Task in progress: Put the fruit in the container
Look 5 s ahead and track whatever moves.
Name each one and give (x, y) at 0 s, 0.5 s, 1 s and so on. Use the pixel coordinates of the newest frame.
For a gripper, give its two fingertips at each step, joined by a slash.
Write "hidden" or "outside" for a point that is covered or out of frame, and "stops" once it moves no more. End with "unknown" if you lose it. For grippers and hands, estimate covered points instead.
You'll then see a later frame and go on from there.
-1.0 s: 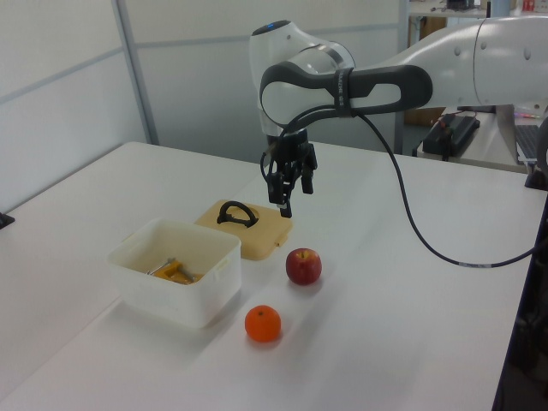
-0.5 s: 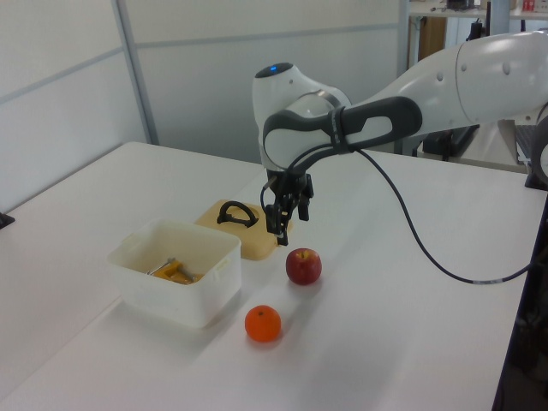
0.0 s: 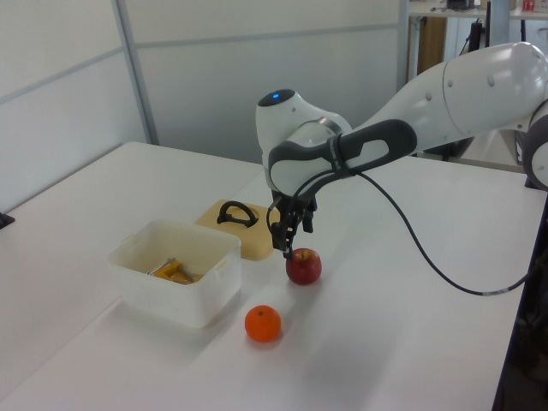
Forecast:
red apple: (303, 266) (304, 265) (301, 254) (281, 212) (235, 219) (211, 258) (209, 273) stops
orange: (263, 324) (263, 324) (263, 324) (263, 324) (263, 324) (263, 324) (263, 324) (263, 324) (263, 324) (255, 301) (235, 260)
gripper: (307, 232)/(289, 257) (310, 248)/(292, 274) (307, 244)/(291, 267) (294, 197)/(269, 212) (246, 210)/(213, 218) (225, 240)/(186, 250) (277, 213)/(249, 236) (273, 274)/(249, 303) (274, 305)/(252, 337) (265, 301)/(246, 327) (252, 249)/(227, 268)

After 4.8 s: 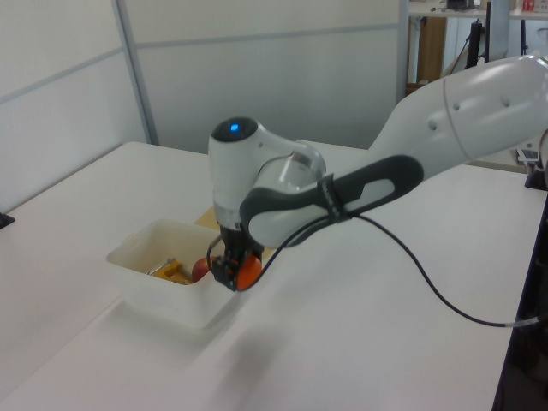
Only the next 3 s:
orange: (244, 271) (224, 245) (187, 245) (170, 255) stops
gripper: (255, 265)/(233, 288) (237, 229)/(206, 239) (230, 239)/(190, 246) (258, 221)/(226, 240) (321, 175)/(302, 195) (343, 156)/(324, 175) (343, 156)/(325, 175)

